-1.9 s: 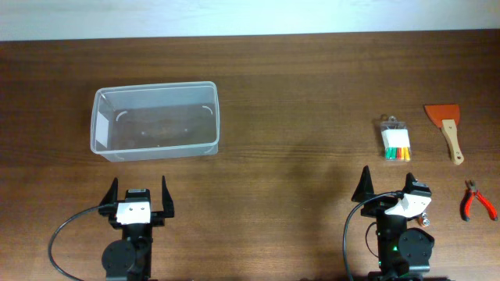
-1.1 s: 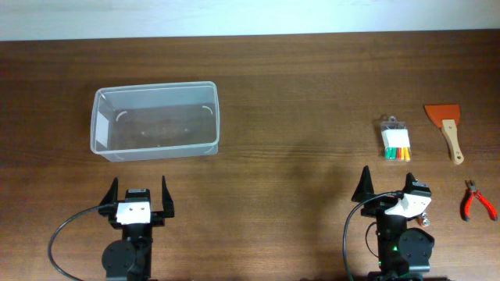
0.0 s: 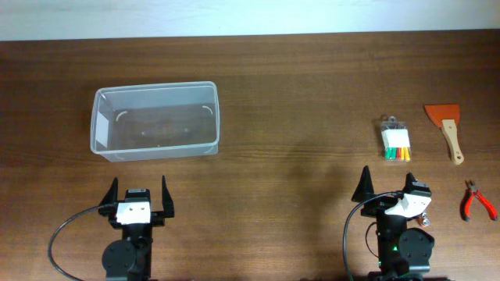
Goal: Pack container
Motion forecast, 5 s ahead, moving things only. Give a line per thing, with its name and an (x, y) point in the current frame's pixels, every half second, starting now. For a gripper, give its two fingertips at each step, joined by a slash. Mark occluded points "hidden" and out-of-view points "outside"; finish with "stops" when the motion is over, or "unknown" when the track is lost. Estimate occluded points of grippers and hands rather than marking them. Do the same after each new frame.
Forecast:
robot's left gripper: (117, 178)/(162, 175) (117, 178)/(162, 175) (113, 179)/(158, 175) (125, 174)/(169, 177) (106, 167)/(160, 172) (113, 132)/(164, 143) (94, 65)/(145, 75) (26, 101)/(77, 88) (37, 110)/(86, 98) (44, 119)/(91, 106) (44, 120)/(92, 107)
robot's right gripper: (366, 168)/(406, 174) (366, 168)/(406, 174) (358, 170)/(397, 172) (342, 175)/(379, 168) (335, 174)/(372, 160) (332, 140)/(369, 124) (291, 129)/(326, 117) (272, 135)/(310, 126) (253, 119)/(291, 108) (233, 114)/(270, 106) (214, 119)/(251, 108)

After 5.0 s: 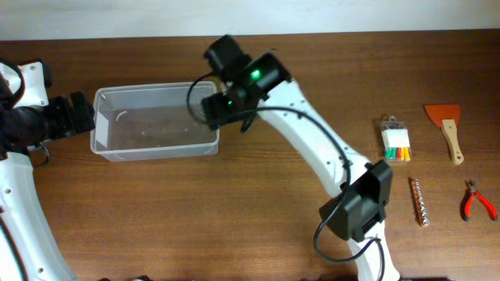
clear plastic container: (155, 122) (155, 122) (155, 122) (155, 122) (155, 122) (155, 122) (155, 122) (158, 122) (162, 122) (166, 125) (182, 126)
robot's right gripper: (214, 119)/(251, 108) (191, 127)/(228, 113) (207, 134)/(242, 125) (208, 122)/(242, 116) (206, 122)/(241, 116) (206, 121)/(241, 115) (209, 125)/(243, 119) (217, 124)/(235, 120) (221, 123)/(231, 121) (227, 116)/(227, 115) (239, 116)/(240, 116)

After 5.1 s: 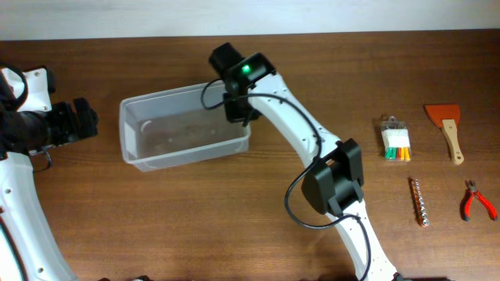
clear plastic container: (185, 126) (224, 127) (235, 141) (243, 152) (246, 158) (252, 162) (261, 158) (259, 158) stops
robot's right gripper: (246, 116)/(247, 115) (283, 115)/(284, 115) (288, 112)/(288, 112) (311, 139)/(311, 139) (308, 150)/(308, 150) (321, 155)/(322, 155) (325, 161)/(326, 161) (321, 157)/(321, 157) (319, 163)/(319, 163) stops

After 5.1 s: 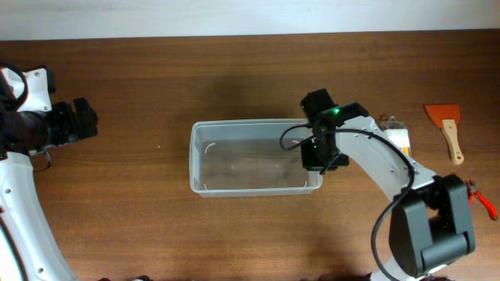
robot's right gripper: (315, 168)/(320, 167) (314, 168)/(321, 168) (304, 148)/(339, 144) (351, 142)/(395, 138) (375, 113)/(416, 107) (387, 122)/(424, 121) (381, 127)/(416, 127) (380, 131)/(414, 129) (377, 137)/(411, 136) (382, 137)/(415, 136) (380, 139)/(413, 139)

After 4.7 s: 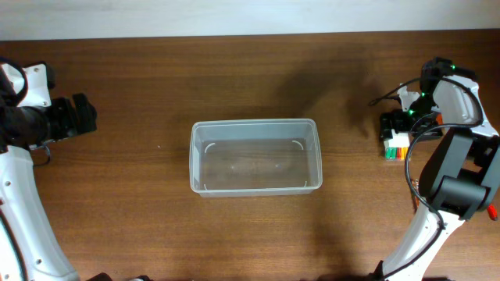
pack of small multicoloured screwdrivers: (396, 140) (396, 140) (396, 140) (396, 140) (396, 140) (396, 140) (396, 140) (396, 140) (396, 140) (396, 135) (396, 130)

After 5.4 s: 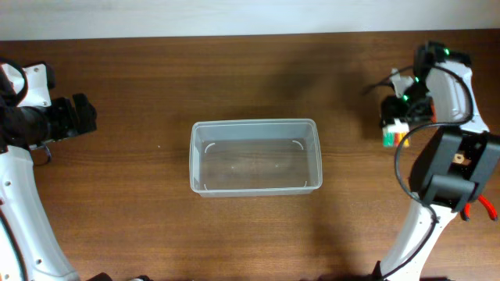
pack of small multicoloured screwdrivers: (395, 126) (330, 101) (262, 137) (255, 159) (252, 166) (250, 171) stops
robot's right gripper: (380, 124)/(399, 122) (317, 103)/(334, 92) (253, 147)/(261, 126) (250, 170)/(254, 148) (252, 179)/(257, 155) (252, 163)/(264, 131) (317, 107)/(354, 84) (380, 162)/(421, 160) (390, 152)/(430, 149) (398, 186)/(437, 184) (411, 191)/(448, 188)

